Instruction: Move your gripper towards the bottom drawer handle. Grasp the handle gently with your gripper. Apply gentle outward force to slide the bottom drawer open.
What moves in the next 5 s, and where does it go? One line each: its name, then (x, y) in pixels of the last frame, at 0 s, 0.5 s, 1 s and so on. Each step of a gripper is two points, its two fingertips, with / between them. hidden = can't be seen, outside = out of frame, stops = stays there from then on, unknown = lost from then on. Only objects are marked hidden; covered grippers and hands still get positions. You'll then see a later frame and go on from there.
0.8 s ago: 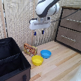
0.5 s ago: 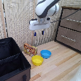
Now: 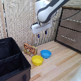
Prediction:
gripper: (46, 34)/(39, 37) (49, 33)/(44, 37) (53, 33)/(47, 38) (54, 33)/(50, 39) (57, 34)/(54, 40) (63, 35)/(60, 41) (67, 36)/(65, 42) (69, 36)/(68, 42) (71, 36)/(70, 42) (73, 36)/(71, 42) (72, 38)/(72, 42)

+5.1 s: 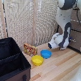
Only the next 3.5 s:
brown fabric drawer with rope handle: (72, 38) (70, 39) (69, 40) (68, 40) (67, 41) (66, 41) stops
gripper: (72, 38)/(72, 42) (71, 39)/(71, 39) (68, 39)/(68, 40) (64, 41)/(64, 42) (62, 42)/(62, 42) (61, 41)/(61, 43) (60, 36)/(59, 41) (59, 34)/(58, 40)

